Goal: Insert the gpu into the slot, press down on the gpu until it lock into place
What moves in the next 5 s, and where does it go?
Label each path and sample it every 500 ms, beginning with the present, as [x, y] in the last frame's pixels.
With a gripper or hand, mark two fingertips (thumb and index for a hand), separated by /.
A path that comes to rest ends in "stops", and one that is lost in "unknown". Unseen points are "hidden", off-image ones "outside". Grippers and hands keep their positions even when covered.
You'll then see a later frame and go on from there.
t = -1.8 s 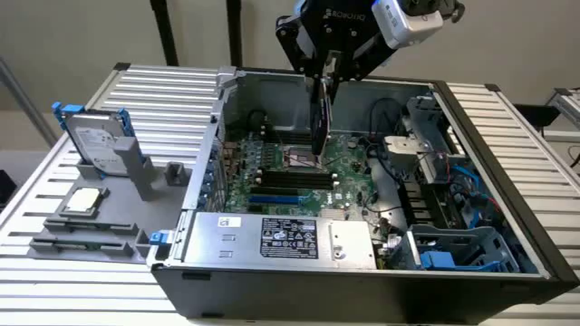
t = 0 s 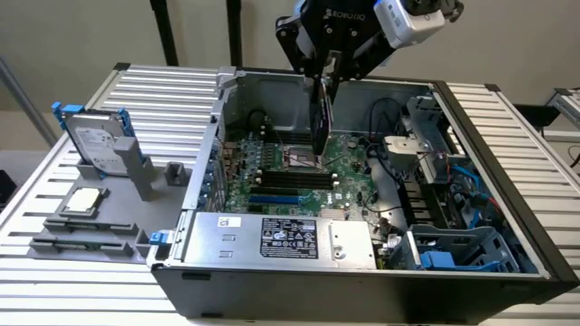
gripper: [325, 99]/[313, 98] [325, 99]/[312, 98] [324, 99]/[312, 99] [323, 99]/[311, 100] [322, 100]/[311, 102] [321, 101]/[310, 103] [320, 102]/[310, 105] [319, 103]/[310, 106] stops

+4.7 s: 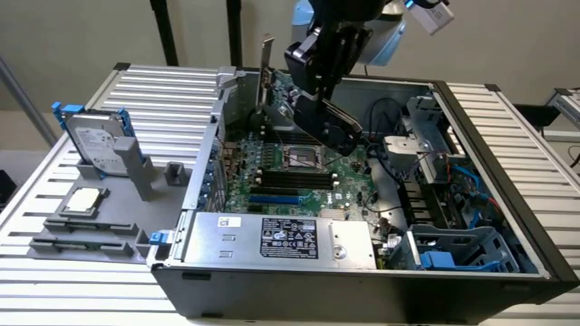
graphics card: [312, 114] [310, 114] [309, 115] [308, 115] [307, 115] [306, 116] [306, 117] [303, 119] [298, 123] [293, 127] [290, 131]
gripper: [317, 105]/[310, 110] [317, 106]/[311, 111] [316, 106]/[311, 112] [316, 107]/[311, 114] [315, 109]/[312, 115] [315, 109]/[312, 116] [314, 108]/[313, 115] [314, 108]/[313, 116] [308, 113]/[308, 121] [300, 118]/[299, 125] [299, 122]/[299, 129]

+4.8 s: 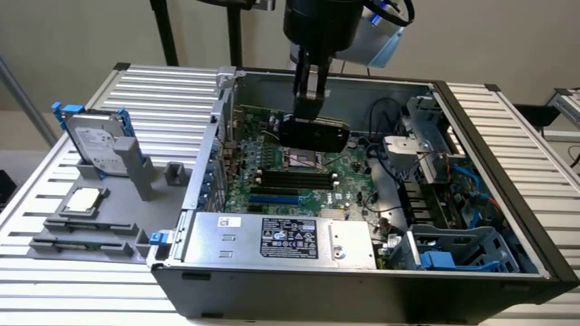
graphics card: [290, 129] [289, 134] [288, 139] [288, 144] [287, 149] [285, 153] [283, 157] [282, 161] [280, 165] [278, 168] [275, 172]
gripper: [299, 120]/[298, 128] [301, 123]/[301, 131] [299, 128]/[299, 136] [298, 133]/[298, 141] [296, 139]/[297, 147] [296, 144]/[296, 152] [294, 148]/[294, 156] [290, 152]/[290, 160] [287, 156]/[287, 164] [285, 159]/[285, 167] [284, 163]/[284, 171]

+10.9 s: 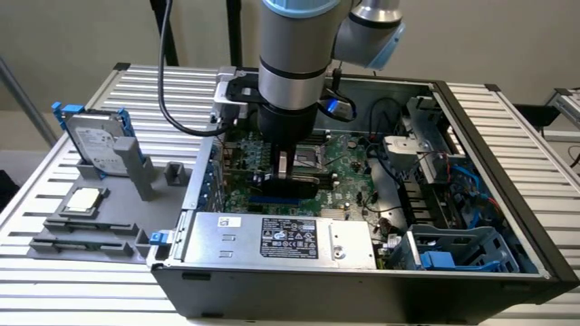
small orange object: hidden [63, 70] [66, 30] hidden hidden hidden hidden hidden hidden hidden hidden
human hand: outside [85, 67]/[80, 73] [85, 29]/[80, 36] outside outside outside outside outside outside outside outside

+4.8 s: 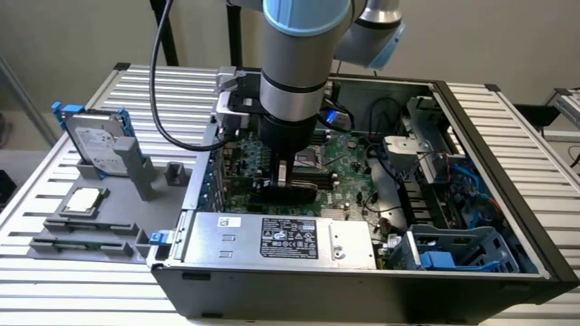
gripper: [277, 182]/[277, 189] [277, 183]/[276, 191] [276, 183]/[276, 191] [277, 178]/[276, 189] [277, 170]/[277, 181] [278, 161]/[278, 172] [277, 163]/[277, 166] [270, 165]/[270, 165] [264, 165]/[264, 165] [255, 165]/[255, 165] [249, 164]/[249, 165]

